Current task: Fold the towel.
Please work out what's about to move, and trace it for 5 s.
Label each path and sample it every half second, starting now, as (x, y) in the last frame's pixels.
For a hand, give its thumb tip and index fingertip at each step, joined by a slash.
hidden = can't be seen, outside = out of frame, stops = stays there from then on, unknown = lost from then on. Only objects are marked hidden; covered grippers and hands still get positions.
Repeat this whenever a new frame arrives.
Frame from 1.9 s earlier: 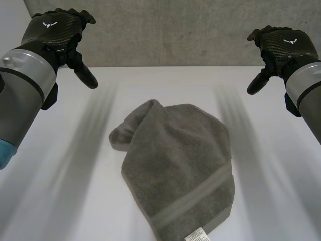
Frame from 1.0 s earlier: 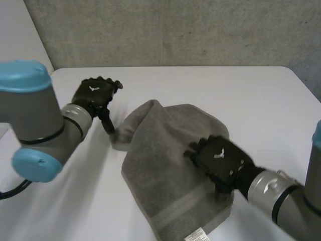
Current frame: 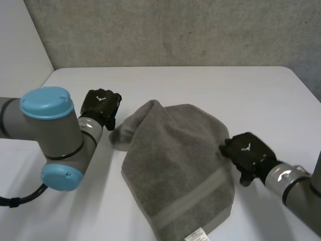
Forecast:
gray towel: (177, 167) (177, 167) (177, 167) (177, 167) (177, 167) (179, 164) (186, 151) (193, 137) (194, 137) stops
left hand: (111, 129)/(120, 101) (112, 138)/(121, 103) (115, 147)/(124, 104) (118, 152)/(129, 104) (119, 153)/(129, 105) (119, 153)/(129, 106) (121, 154)/(132, 107) (123, 156)/(135, 108) (130, 160)/(144, 114) (138, 157)/(150, 117) (146, 150)/(154, 119)
right hand: (244, 184)/(221, 148) (247, 155)/(228, 126) (233, 176)/(210, 147) (210, 227)/(182, 197) (200, 236)/(178, 212) (206, 227)/(188, 203) (234, 190)/(215, 163) (262, 154)/(243, 122) (269, 153)/(253, 127) (271, 151)/(257, 127) (271, 149)/(258, 125)

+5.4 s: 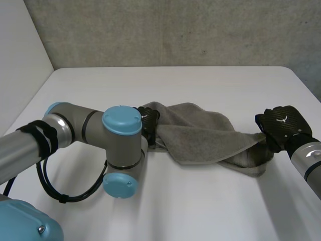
gray towel: (197, 137) (198, 114) (191, 96) (168, 105) (157, 87) (170, 132) stops
left hand: (152, 144)/(157, 120) (126, 108)/(130, 86) (91, 76)/(97, 54) (88, 97)/(99, 74) (89, 105)/(99, 84) (110, 165)/(124, 140) (116, 169)/(132, 143) (111, 160)/(121, 135) (99, 152)/(107, 126) (99, 154)/(109, 123) (102, 154)/(110, 127)
right hand: (270, 148)/(258, 123) (288, 110)/(276, 81) (290, 67)/(279, 40) (250, 96)/(234, 71) (241, 118)/(222, 88) (238, 174)/(218, 145) (241, 175)/(220, 146) (241, 178)/(219, 148) (241, 179)/(219, 149) (240, 181)/(218, 152) (240, 181)/(218, 152)

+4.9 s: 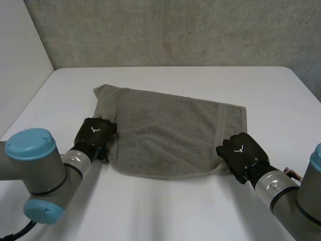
gray towel: (169, 133) (165, 129) (155, 111) (161, 87) (167, 62) (169, 77) (167, 117) (170, 115) (173, 121) (176, 131) (179, 139)
left hand: (106, 158)/(116, 130) (87, 139)/(85, 118) (69, 115)/(72, 98) (69, 86)/(73, 68) (69, 57)/(75, 38) (81, 84)/(89, 65) (96, 151)/(108, 130) (90, 149)/(103, 127) (85, 147)/(99, 124) (83, 138)/(98, 115) (83, 131)/(98, 106)
right hand: (240, 181)/(218, 152) (239, 182)/(217, 153) (271, 128)/(256, 95) (274, 91)/(262, 62) (277, 54)/(267, 28) (271, 78)/(261, 53) (266, 147)/(252, 121) (276, 144)/(265, 118) (283, 142)/(273, 116) (285, 137)/(271, 114) (285, 136)/(269, 114)

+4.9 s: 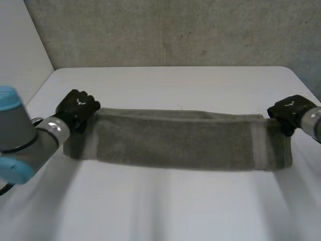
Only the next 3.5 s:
gray towel: (179, 140) (178, 137) (178, 134) (197, 134) (218, 139) (203, 142) (201, 143) (203, 145)
left hand: (82, 130)/(98, 107) (87, 134)/(98, 102) (92, 139)/(99, 96) (95, 142)/(100, 93) (95, 144)/(100, 94) (96, 147)/(102, 97) (100, 149)/(107, 99) (105, 150)/(112, 98)
right hand: (286, 134)/(270, 112) (279, 144)/(264, 118) (272, 154)/(258, 123) (268, 160)/(255, 127) outside (205, 147)/(188, 120) (253, 156)/(237, 125) (263, 161)/(251, 133)

